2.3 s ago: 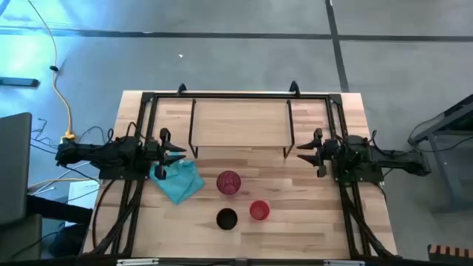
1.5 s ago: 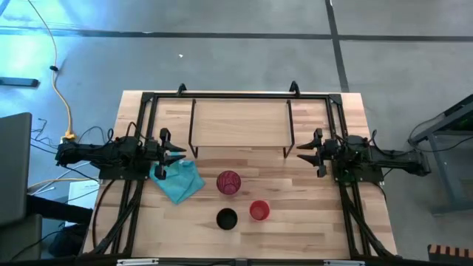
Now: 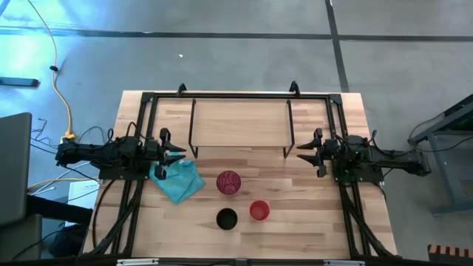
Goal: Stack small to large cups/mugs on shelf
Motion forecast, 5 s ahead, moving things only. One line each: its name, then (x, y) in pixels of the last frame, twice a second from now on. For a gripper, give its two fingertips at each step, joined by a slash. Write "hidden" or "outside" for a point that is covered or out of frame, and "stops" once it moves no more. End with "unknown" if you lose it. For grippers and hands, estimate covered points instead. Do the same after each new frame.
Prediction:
robot's left gripper: (186, 151)/(186, 156) (186, 152)/(185, 157) (185, 155)/(184, 158) (184, 155)/(182, 157) (185, 162)/(184, 164) (186, 161)/(184, 163) (186, 161)/(184, 163) (181, 160)/(178, 162) (170, 153)/(166, 155) (187, 159)/(184, 161) (182, 163)/(175, 167)
robot's right gripper: (297, 156)/(296, 149) (297, 156)/(296, 149) (297, 155)/(297, 148) (300, 145)/(298, 144) (299, 147)/(297, 146) (297, 148)/(296, 146) (297, 146)/(296, 143) (302, 142)/(300, 139) (322, 132)/(318, 127) (316, 134)/(313, 130) (312, 136)/(309, 132)

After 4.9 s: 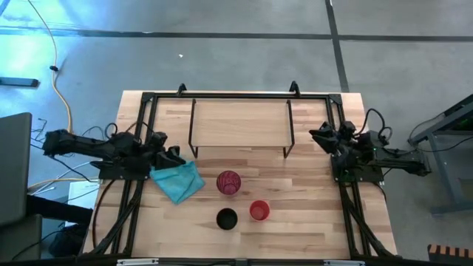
large translucent pink tumbler: (228, 183) (228, 183) (228, 183) (228, 181) (228, 181) (228, 182) (228, 182) (228, 182) (225, 182) (228, 176) (223, 136)
robot's left gripper: (185, 163)/(179, 166) (203, 168)/(202, 175) (223, 169)/(224, 176) (227, 171)/(228, 178) (230, 171)/(232, 178) (229, 171)/(230, 178) (221, 163)/(222, 171) (223, 170)/(224, 177) (222, 171)/(223, 173) (227, 165)/(227, 165) (218, 123)/(218, 123)
robot's right gripper: (312, 136)/(309, 132) (310, 136)/(308, 131) (307, 139)/(305, 135) (304, 143)/(302, 138) stops

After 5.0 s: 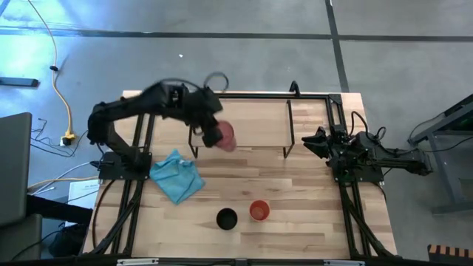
large translucent pink tumbler: (223, 136) (210, 113) stops
robot's left gripper: (218, 123)/(218, 123) (203, 100)/(203, 100) (205, 101)/(205, 101) (206, 99)/(207, 101) (206, 91)/(210, 96) (211, 122)/(212, 128) (217, 173)/(217, 182) (227, 188)/(227, 197) (226, 201)/(225, 209) (231, 205)/(230, 213) (230, 207)/(230, 214)
robot's right gripper: (304, 144)/(302, 139) (302, 143)/(301, 138) (301, 143)/(300, 139) (301, 143)/(299, 139) (300, 144)/(299, 140) (300, 144)/(299, 140) (301, 149)/(298, 145) (309, 155)/(305, 150) (312, 161)/(307, 156) stops

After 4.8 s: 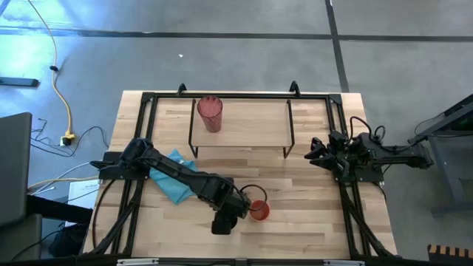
medium dark gray cup: (227, 219) (227, 218) (231, 201) (237, 180) (242, 159) (244, 136) (244, 121) (241, 120) (239, 119) stops
robot's left gripper: (229, 208)/(229, 215) (229, 209)/(229, 209) (228, 199)/(228, 199) (234, 168)/(234, 168) (240, 147)/(240, 147) (236, 125)/(236, 125) (235, 104)/(235, 104) (231, 101)/(231, 101) (235, 107)/(235, 107) (236, 109)/(236, 109) (232, 108)/(232, 108)
robot's right gripper: (310, 162)/(305, 157) (309, 162)/(305, 158) (309, 162)/(304, 158) (308, 161)/(303, 157) (305, 161)/(301, 157) (304, 160)/(300, 155) (303, 158)/(300, 154) stops

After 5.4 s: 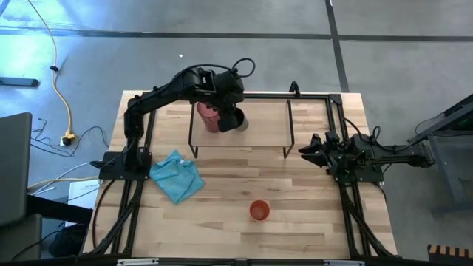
robot's left gripper: (232, 108)/(232, 108) (234, 106)/(234, 106) (233, 107)/(233, 107) (231, 106)/(231, 106) (231, 107)/(231, 107) (232, 108)/(232, 108) (233, 107)/(233, 107) (233, 106)/(233, 107) (232, 104)/(234, 109) (233, 96)/(235, 101) (208, 108)/(209, 115)

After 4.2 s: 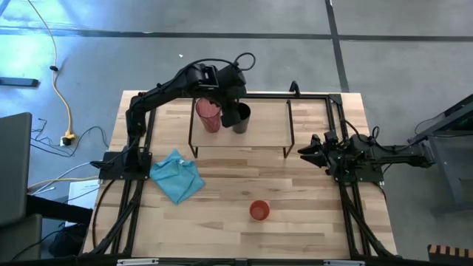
robot's left gripper: (234, 102)/(236, 107) (226, 94)/(228, 100) (199, 130)/(198, 137) (201, 164)/(200, 171) (201, 161)/(201, 167) (198, 160)/(198, 166) stops
robot's right gripper: (300, 157)/(298, 152) (300, 157)/(298, 153) (310, 151)/(306, 146) (297, 169)/(293, 163) (280, 190)/(280, 184) (268, 206)/(270, 201) (263, 207)/(267, 202) (264, 206)/(267, 200) (261, 201)/(264, 195) stops

